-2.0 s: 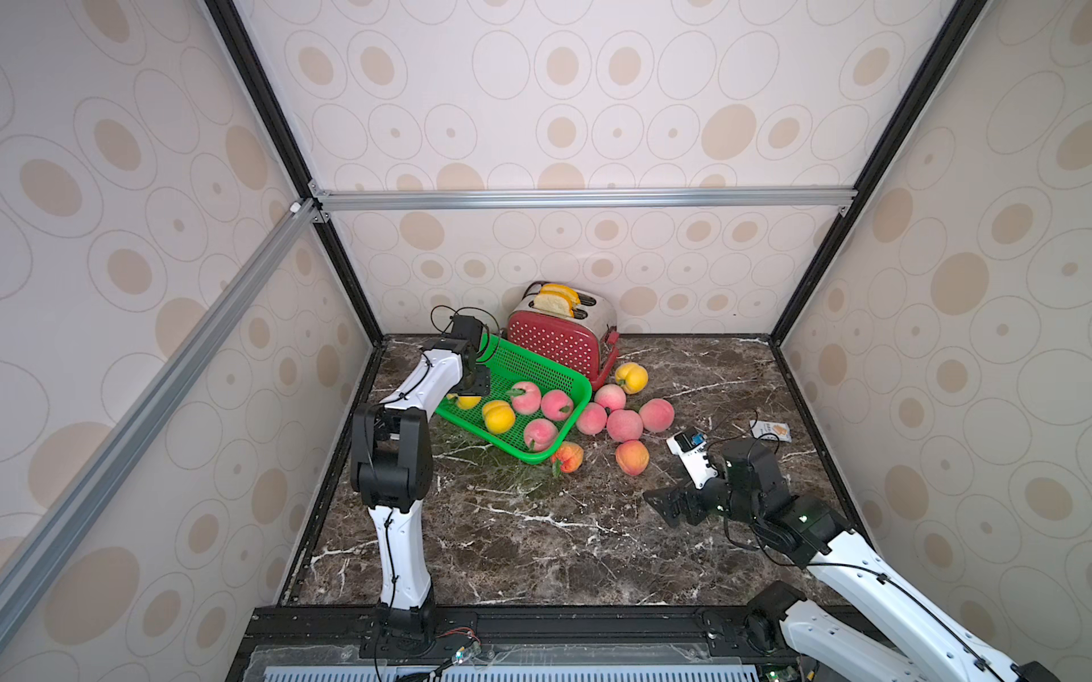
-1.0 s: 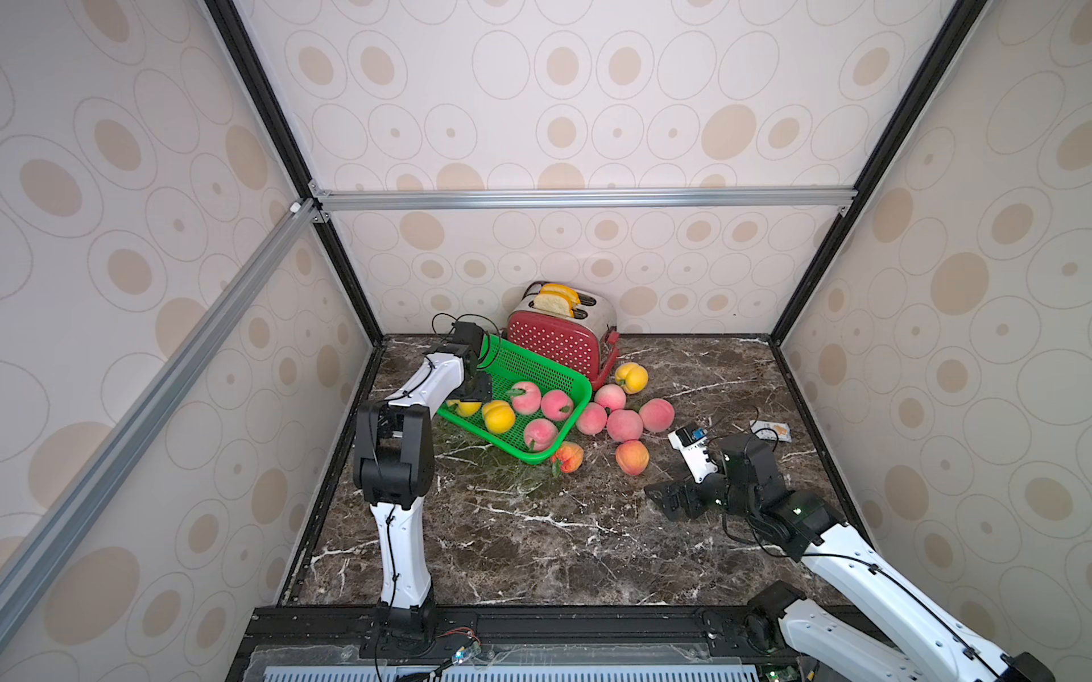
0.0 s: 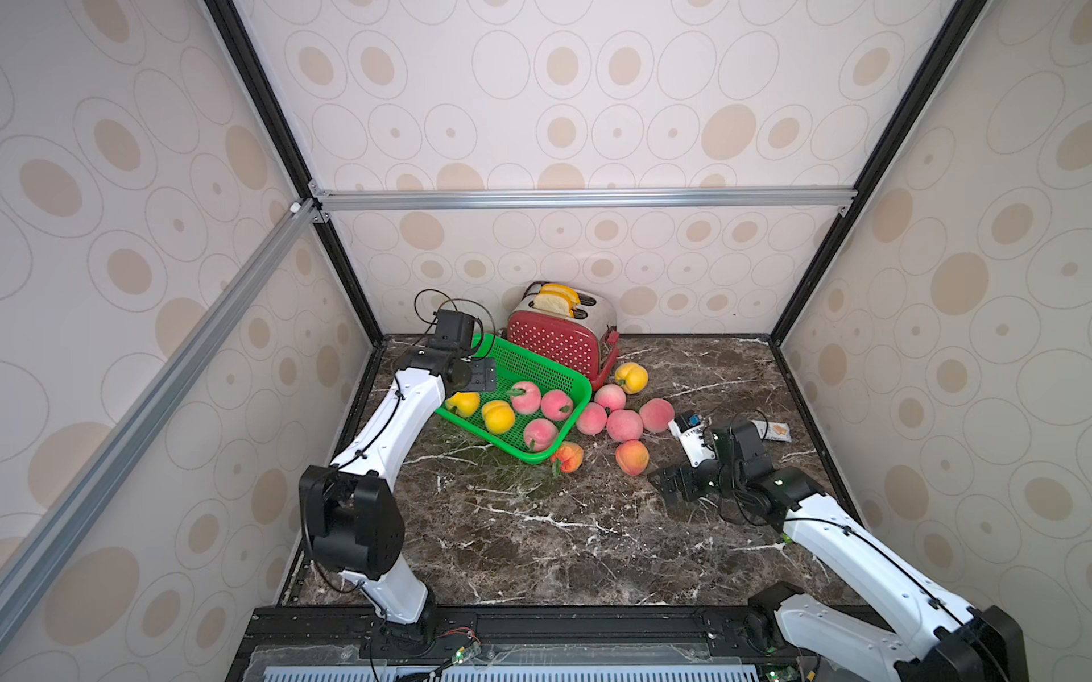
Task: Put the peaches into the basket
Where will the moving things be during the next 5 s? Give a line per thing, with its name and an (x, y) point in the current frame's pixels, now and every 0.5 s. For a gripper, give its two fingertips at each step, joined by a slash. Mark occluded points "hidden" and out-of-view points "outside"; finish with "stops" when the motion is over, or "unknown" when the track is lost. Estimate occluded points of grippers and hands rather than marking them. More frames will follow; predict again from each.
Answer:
orange-pink peach: (631, 457) (631, 457) (631, 457) (631, 455) (626, 447) (602, 405) (575, 401) (557, 401) stops
robot's left gripper: (447, 380)/(489, 377) (463, 418)/(507, 419) (473, 431)/(517, 432) (474, 428)/(518, 429) (476, 429)/(519, 430) (480, 434)/(523, 434) stops
robot's right gripper: (649, 475)/(684, 465) (633, 461)/(667, 453) (621, 459)/(653, 453) (620, 460)/(644, 456) (618, 459)/(640, 454) (590, 414)/(612, 404) (565, 413)/(585, 403) (545, 403)/(563, 392) (539, 409)/(558, 396) (541, 413)/(561, 398) (541, 417)/(566, 400)

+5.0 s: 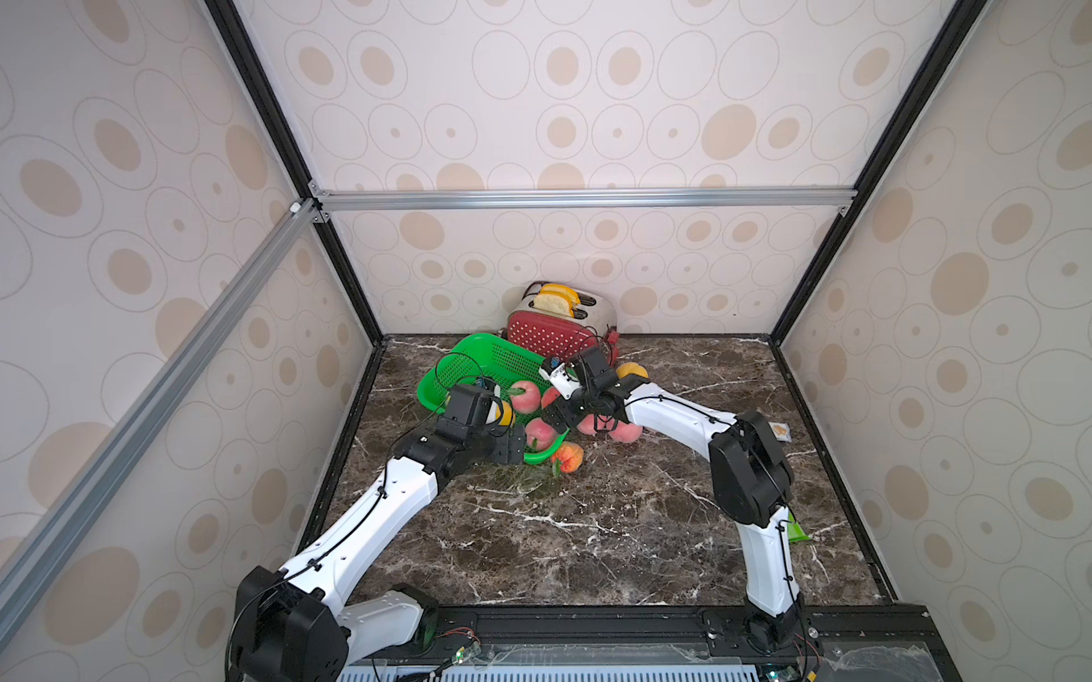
orange-red peach: (567, 457) (567, 457) (567, 457) (567, 457) (567, 456) (566, 455) (565, 454) (564, 451) (561, 438) (553, 426) (537, 417)
robot's left gripper: (483, 438)/(526, 438) (483, 438)/(526, 438) (485, 441)/(527, 442) (492, 446)/(533, 447) (494, 446)/(534, 447) (507, 455)/(546, 462) (515, 470)/(553, 483) (513, 470)/(551, 482) (506, 466)/(547, 478) (486, 444)/(527, 449) (473, 439)/(515, 442)
robot's right gripper: (542, 418)/(568, 401) (563, 420)/(592, 399) (577, 467)/(602, 445) (567, 470)/(591, 450) (564, 474)/(589, 455) (562, 471)/(585, 454) (560, 468)/(580, 454) (560, 467)/(577, 455) (566, 467)/(584, 450) (547, 434)/(565, 415) (528, 425)/(547, 406)

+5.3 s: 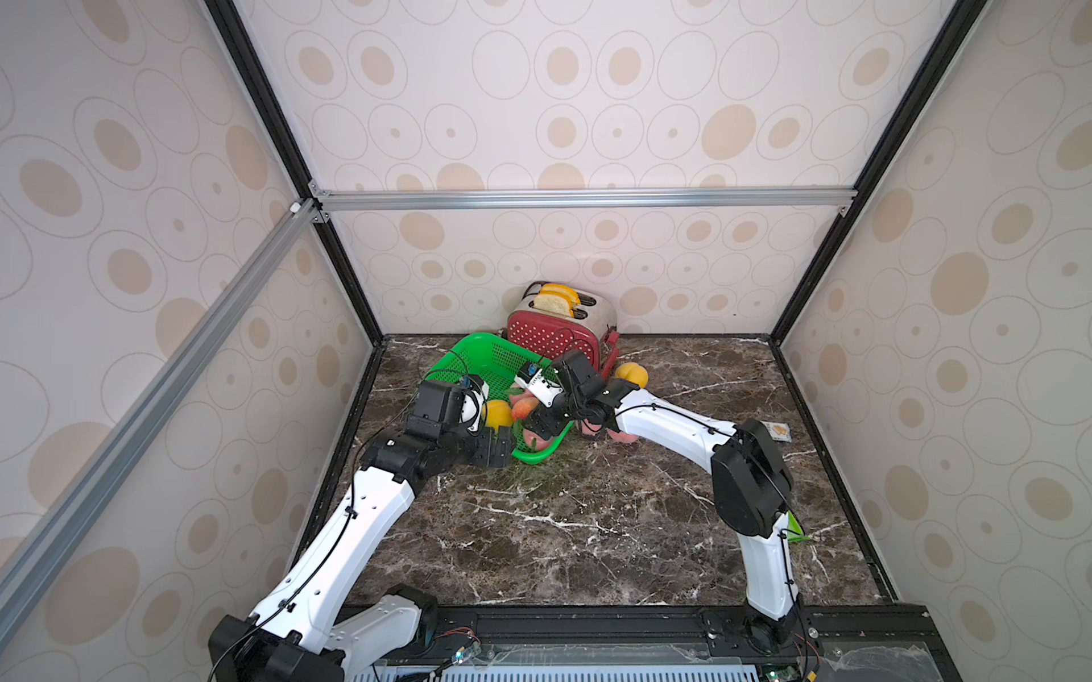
orange-red peach: (527, 411) (524, 413) (514, 424) (510, 428) hidden hidden hidden hidden hidden hidden hidden
robot's left gripper: (473, 439)/(515, 442) (473, 438)/(515, 441) (473, 440)/(515, 442) (478, 440)/(519, 443) (503, 438)/(543, 444) (517, 438)/(556, 444) stops
robot's right gripper: (523, 425)/(542, 406) (521, 426)/(540, 407) (520, 428)/(541, 406) (546, 423)/(571, 399) (617, 423)/(648, 411) (617, 435)/(648, 427) (612, 427)/(642, 419) (611, 431)/(640, 424) (612, 429)/(637, 422) (614, 423)/(639, 416) (617, 411)/(642, 403)

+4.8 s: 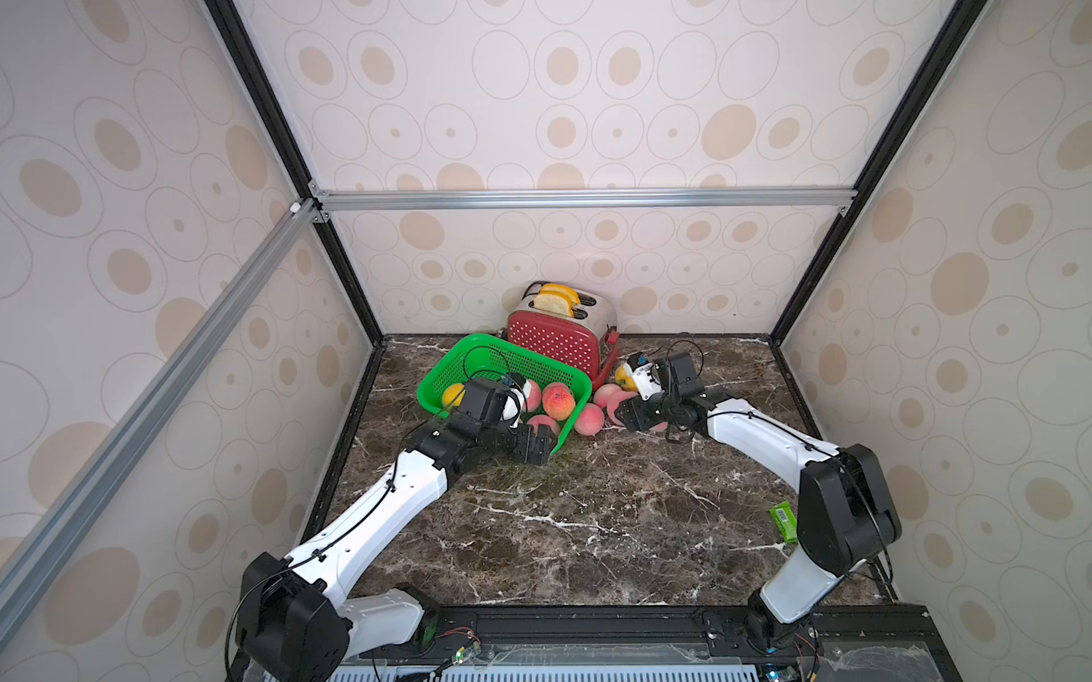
pink peach: (625, 407) (619, 402) (597, 394) (568, 395) (534, 396) (524, 395) stops
robot's left gripper: (518, 436)/(557, 441) (517, 435)/(556, 440) (514, 432)/(553, 437) (506, 431)/(547, 435) (496, 433)/(536, 436) (492, 436)/(532, 437) (492, 436)/(532, 437) (486, 437)/(528, 439) (498, 442)/(541, 450) (519, 446)/(560, 456) (525, 443)/(565, 453)
robot's right gripper: (616, 414)/(641, 406) (611, 409)/(636, 399) (591, 402)/(615, 390) (561, 401)/(583, 388) (529, 406)/(548, 390) (520, 400)/(539, 383) (521, 401)/(542, 381) (554, 396)/(581, 377) (619, 402)/(651, 390) (638, 410)/(673, 404) (644, 413)/(678, 410)

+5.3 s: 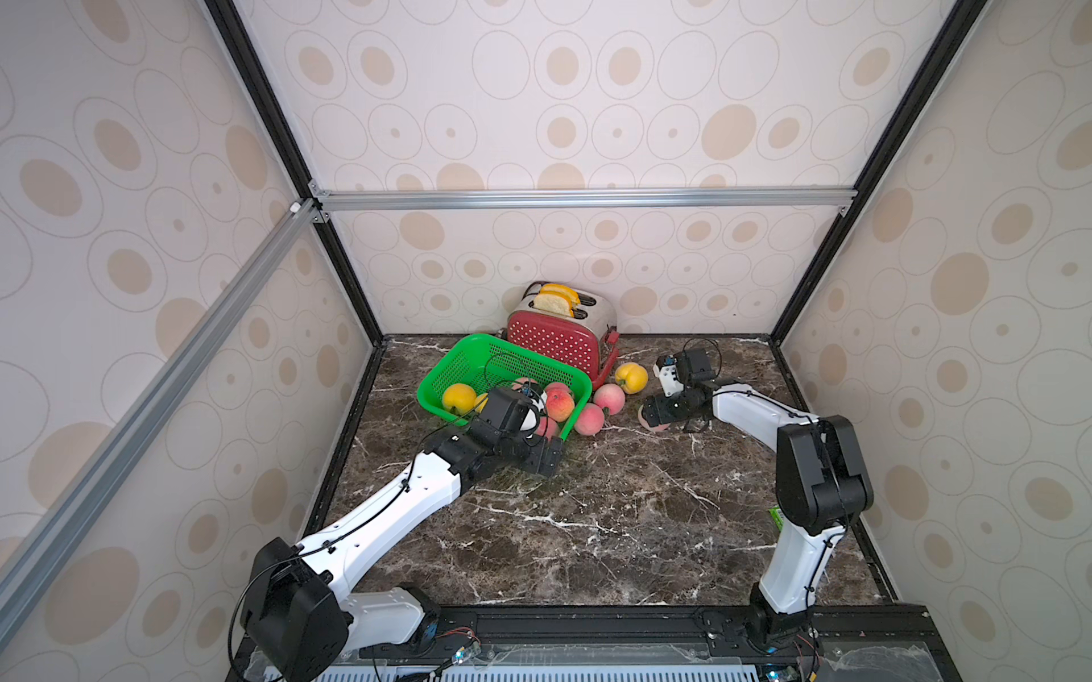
pink peach: (655, 414) (655, 414) (655, 415) (655, 418) (652, 392) (597, 363) (568, 361) (549, 370) stops
robot's left gripper: (525, 442)/(565, 453) (525, 442)/(565, 452) (527, 437)/(567, 447) (527, 437)/(567, 447) (512, 431)/(553, 436) (498, 431)/(539, 433) (497, 432)/(537, 434) (497, 433)/(537, 436) (497, 432)/(537, 436) (497, 437)/(537, 441) (496, 444)/(536, 447)
robot's right gripper: (643, 414)/(673, 412) (643, 413)/(672, 412) (643, 413)/(671, 412) (646, 417)/(673, 417) (644, 393)/(670, 391) (590, 367)/(614, 360) (560, 366)/(582, 358) (542, 375)/(563, 364) (540, 383)/(564, 370) (551, 379)/(580, 362) (598, 413)/(630, 397)

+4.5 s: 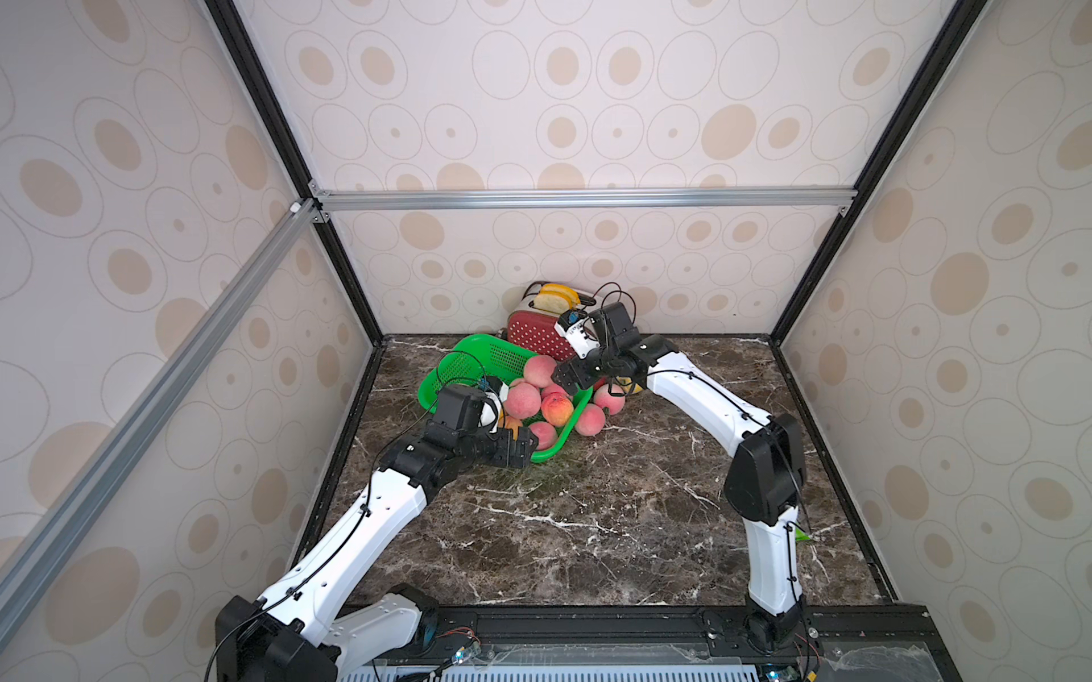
pink peach: (589, 419) (589, 419) (589, 419) (589, 419) (589, 419) (589, 420) (591, 423) (599, 416) (584, 373) (548, 363) (526, 368)
robot's left gripper: (497, 437)/(537, 441) (496, 444)/(536, 447) (496, 446)/(536, 448) (497, 444)/(537, 447) (502, 432)/(541, 435) (503, 433)/(542, 435) (503, 432)/(542, 435) (502, 433)/(541, 435) (490, 434)/(531, 437) (468, 430)/(509, 426) (464, 432)/(504, 429)
robot's right gripper: (551, 379)/(580, 362) (598, 413)/(630, 397) (593, 425)/(623, 410) (586, 433)/(615, 419) (580, 430)/(607, 417) (578, 431)/(603, 419) (581, 430)/(601, 421) (592, 425)/(615, 415) (576, 383)/(599, 372) (540, 373)/(560, 359) (502, 386)/(520, 368)

